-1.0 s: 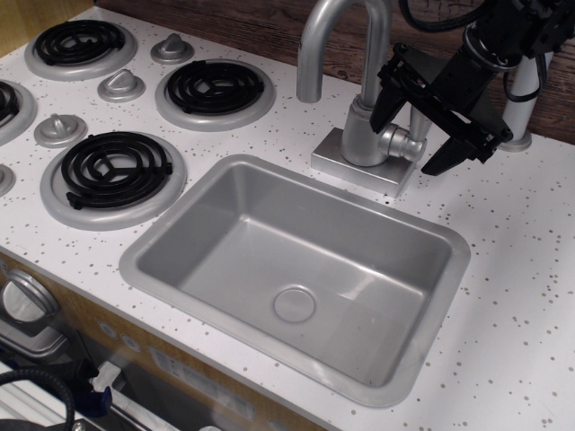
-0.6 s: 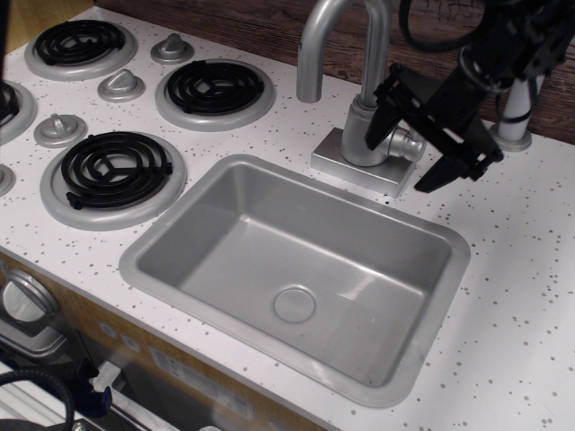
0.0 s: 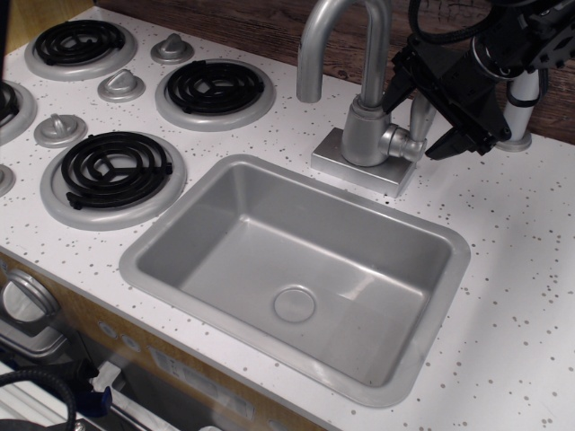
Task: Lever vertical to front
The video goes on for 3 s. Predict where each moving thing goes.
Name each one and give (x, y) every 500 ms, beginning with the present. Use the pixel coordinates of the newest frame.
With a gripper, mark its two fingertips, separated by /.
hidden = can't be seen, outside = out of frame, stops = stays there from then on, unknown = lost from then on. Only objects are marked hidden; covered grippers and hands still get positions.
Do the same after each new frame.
silver faucet lever: (420, 123) (420, 123) (420, 123) (415, 132) (402, 156) (399, 168) (399, 168)
black robot gripper: (385, 111)/(428, 154) (392, 105)/(432, 145) (398, 98)/(436, 136) (395, 117)/(423, 144) (373, 166)/(397, 188) (367, 183)/(397, 204) (354, 181)/(402, 216)

